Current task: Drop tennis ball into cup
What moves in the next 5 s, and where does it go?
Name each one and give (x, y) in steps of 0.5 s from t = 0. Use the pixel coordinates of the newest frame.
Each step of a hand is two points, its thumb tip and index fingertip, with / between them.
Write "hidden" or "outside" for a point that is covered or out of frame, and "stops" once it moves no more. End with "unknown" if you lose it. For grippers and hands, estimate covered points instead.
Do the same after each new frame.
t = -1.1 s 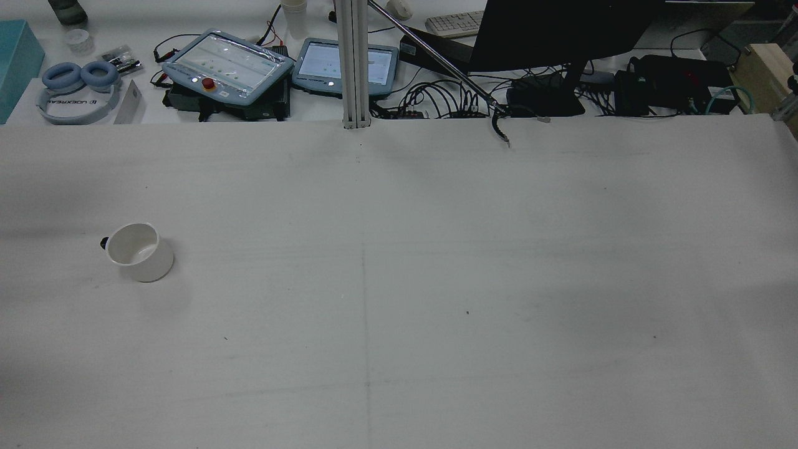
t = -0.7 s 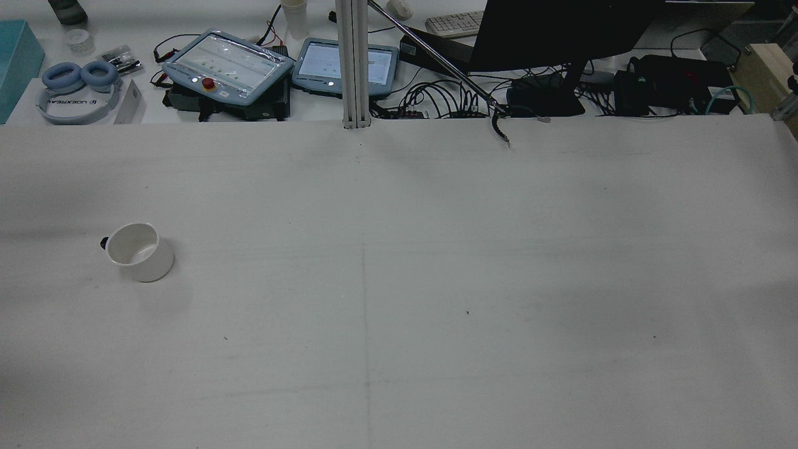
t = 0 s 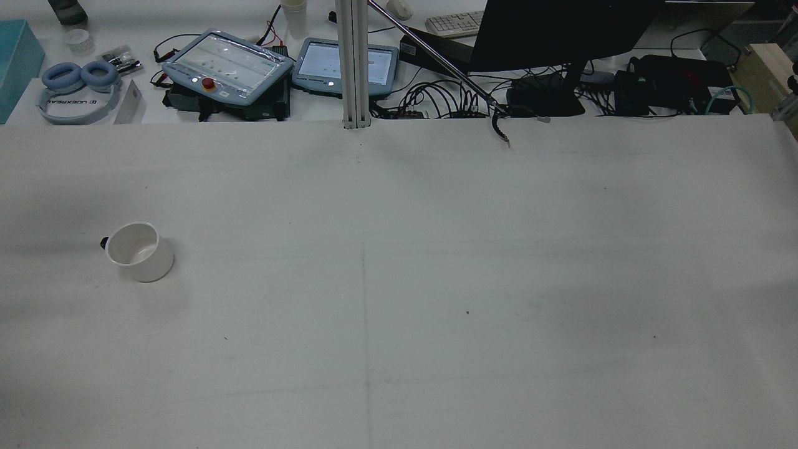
yellow tennis ball: hidden (1, 132) (34, 165) (75, 198) (118, 209) (126, 222) (132, 234) (139, 246) stops
five-fingered robot hand: outside (22, 185)/(45, 87) (67, 217)/(90, 123) (105, 244)/(124, 158) (144, 255)/(165, 172) (145, 251)/(164, 169) (144, 246)/(161, 166) (141, 239)/(156, 160) (116, 208)/(131, 129) (6, 126)/(17, 47) outside

